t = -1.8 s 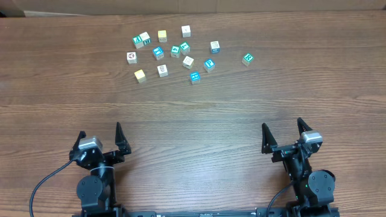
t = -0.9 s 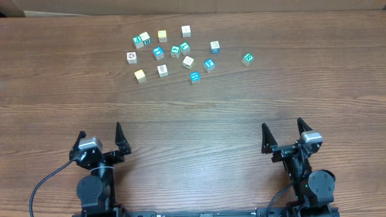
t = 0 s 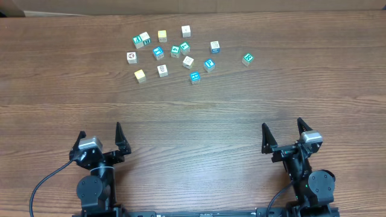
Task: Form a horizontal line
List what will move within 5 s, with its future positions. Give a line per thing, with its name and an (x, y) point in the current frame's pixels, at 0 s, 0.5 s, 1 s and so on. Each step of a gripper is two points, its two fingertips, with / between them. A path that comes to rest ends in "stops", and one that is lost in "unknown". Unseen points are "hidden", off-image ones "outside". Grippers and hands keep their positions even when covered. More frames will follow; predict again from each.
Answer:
robot's left gripper: (85, 132)/(117, 125) (85, 132)/(117, 125) (85, 132)/(117, 125) (85, 132)/(117, 125) (85, 132)/(117, 125) (81, 129)/(115, 124) (61, 93)/(104, 89) (89, 61)/(109, 57) (129, 64)/(158, 64) (177, 72)/(197, 71) (186, 72)/(204, 69)

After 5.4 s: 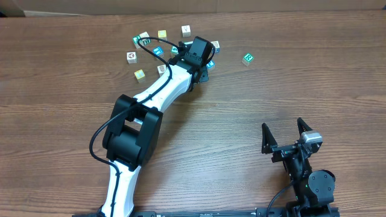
blue H letter block: hidden hidden hidden (184, 91) (197, 94) hidden hidden hidden hidden hidden hidden
robot's left gripper: (186, 75)/(200, 72) (188, 79)/(198, 78) (190, 77)/(197, 77) (182, 84)/(189, 84) (192, 92)/(198, 91) (206, 96)/(213, 95) (206, 98)/(213, 97) (206, 100)/(214, 99) stops

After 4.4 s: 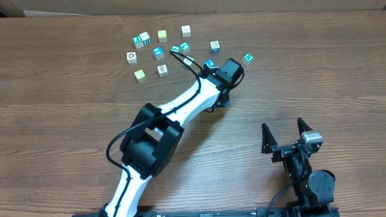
robot's left gripper: (207, 100)/(215, 100) (207, 100)/(216, 100) (212, 97)/(220, 97) (212, 97)/(220, 96) (210, 98)/(222, 96) (212, 97)/(219, 97) (193, 104)/(202, 103) (177, 105)/(186, 104) (174, 103)/(185, 103) (179, 102)/(186, 102) (177, 97)/(185, 97)

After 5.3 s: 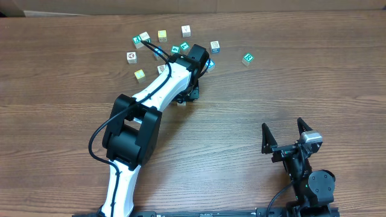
robot's left gripper: (177, 98)/(185, 98) (174, 100)/(187, 99) (165, 52)/(185, 49) (149, 58)/(167, 54) (153, 66)/(169, 62) (157, 72)/(172, 68) (158, 71)/(169, 68) (158, 71)/(166, 69) (158, 70)/(165, 69) (162, 67)/(169, 66) (196, 77)/(203, 77)

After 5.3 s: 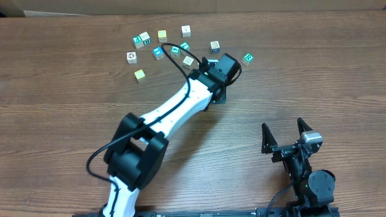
robot's left gripper: (204, 94)/(211, 94) (200, 100)/(206, 100) (192, 99)/(209, 99) (211, 92)/(211, 92) (212, 102)/(212, 102) (206, 101)/(206, 101) (204, 101)/(204, 101) (198, 100)/(198, 100) stops

